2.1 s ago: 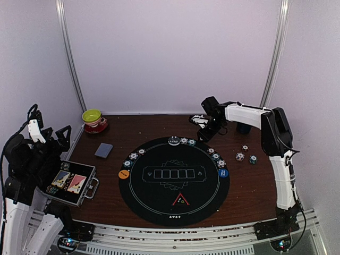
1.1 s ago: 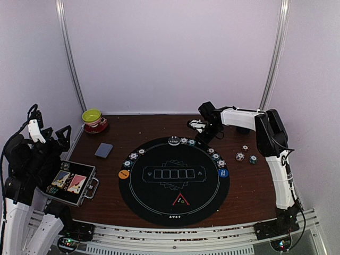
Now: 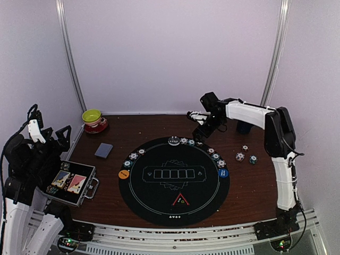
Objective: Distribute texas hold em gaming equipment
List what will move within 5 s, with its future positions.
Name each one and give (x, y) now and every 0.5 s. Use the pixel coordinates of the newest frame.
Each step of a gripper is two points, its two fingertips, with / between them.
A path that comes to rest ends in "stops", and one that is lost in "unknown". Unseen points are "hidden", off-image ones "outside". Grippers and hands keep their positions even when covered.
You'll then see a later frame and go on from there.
left gripper: (70, 126)/(57, 132) (70, 126)/(57, 132) (78, 128)/(66, 129) (81, 121)/(73, 119) (90, 116)/(84, 112) (105, 126)/(98, 123) (110, 141)/(100, 140) (111, 149)/(98, 146) (112, 152)/(97, 148) stops
right gripper: (194, 138)/(201, 142) (201, 127)/(210, 134) (203, 132)/(211, 138) (204, 126)/(212, 135) (205, 121)/(213, 131) stops

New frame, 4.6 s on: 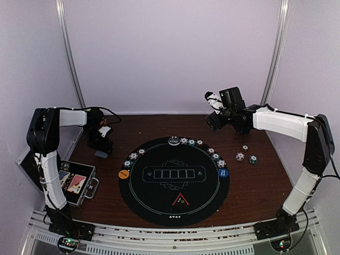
blue-backed deck of cards: (104, 150) (104, 151) (105, 150) (105, 150) (106, 148) (109, 144) (129, 142) (154, 147) (167, 152) (169, 154) (171, 156)
blue-backed playing card: (104, 150) (104, 150) (105, 150) (105, 149) (106, 148) (109, 144) (129, 141) (154, 146) (167, 151) (169, 153) (171, 155)
left gripper: (111, 154)/(98, 149) (110, 154)/(98, 149) (110, 152)/(99, 148) (110, 150)/(100, 147) (111, 148)/(100, 145) (113, 144)/(103, 141) (133, 143)/(123, 141) (157, 149)/(148, 150) (168, 153)/(160, 155) (171, 155)/(163, 157) (172, 156)/(164, 159)
right gripper: (206, 120)/(214, 130) (205, 120)/(213, 131) (204, 121)/(213, 131) (204, 122)/(212, 132) (201, 124)/(210, 133) (193, 127)/(203, 135) (180, 132)/(192, 137) (173, 138)/(182, 141) (173, 139)/(180, 142) (171, 144)/(177, 147) (169, 147)/(175, 150)

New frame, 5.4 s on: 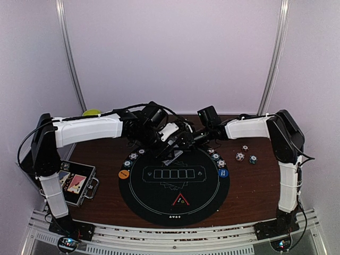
blue-backed deck of cards: (171, 155) (172, 154) (175, 150) stops
blue-backed playing card: (171, 155) (172, 153) (175, 149) stops
right gripper: (169, 147)/(174, 150) (169, 149)/(175, 151) (175, 143)/(178, 145) (176, 142)/(179, 145) (176, 143)/(179, 145) (176, 144)/(178, 146) stops

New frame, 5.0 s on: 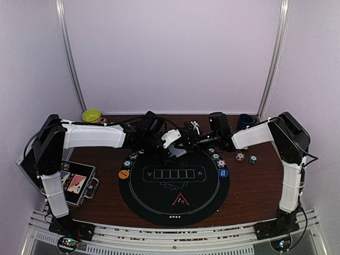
blue-backed deck of cards: (175, 150) (175, 151) (175, 152) (174, 152) (171, 156) (167, 162) (165, 163) stops
blue-backed playing card: (175, 150) (175, 151) (175, 151) (174, 151) (171, 155) (167, 161) (166, 161) (168, 160) (169, 158) (177, 148) (195, 144)
left gripper: (172, 154)/(170, 160) (172, 155)/(171, 161) (173, 155)/(171, 162) (173, 155)/(170, 162) (170, 159)/(167, 166) (167, 165)/(162, 171) (166, 166)/(161, 172) stops
right gripper: (174, 146)/(176, 148) (174, 146)/(177, 149) (173, 147)/(176, 150) (173, 148)/(176, 150) (172, 150)/(176, 153) (169, 154)/(173, 158) (166, 157)/(170, 161) (168, 157)/(170, 159) (170, 155)/(172, 157) (179, 144)/(181, 146) (198, 139)/(199, 141)

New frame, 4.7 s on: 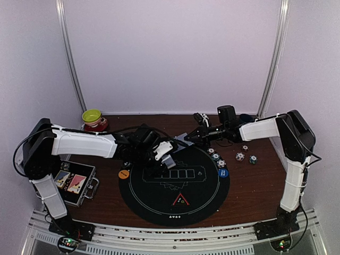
blue-backed deck of cards: (165, 161) (163, 160) (161, 157) stops
blue-backed playing card: (182, 142) (203, 145) (212, 164) (219, 176) (219, 178) (218, 180) stops
blue-backed playing card: (165, 160) (163, 159) (161, 155) stops
left gripper: (165, 165)/(160, 172) (163, 164)/(158, 171) (161, 160)/(156, 166) stops
right gripper: (184, 138)/(186, 140) (207, 140)/(208, 141) (216, 158)/(217, 160) (222, 170)/(224, 172) (224, 174)/(225, 176) (225, 178)/(227, 180) (226, 179)/(229, 182) (213, 159)/(223, 164) (189, 141)/(201, 145) (172, 144)/(183, 147) (164, 151)/(173, 154)

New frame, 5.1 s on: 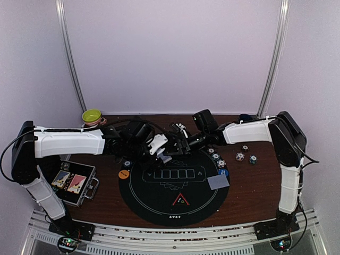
blue-backed playing card: (161, 155) (162, 156) (162, 157) (163, 158) (163, 158) (164, 158) (164, 158) (164, 158) (165, 157) (167, 156) (172, 151)
right gripper: (163, 152)/(171, 155) (162, 156)/(167, 157) (162, 156)/(167, 158) (163, 156)/(167, 158) (163, 156)/(167, 158) (163, 157)/(167, 159) (163, 157)/(167, 159) (161, 159)/(166, 161) (162, 157)/(165, 159) (166, 152)/(168, 154) (173, 146)/(175, 148)

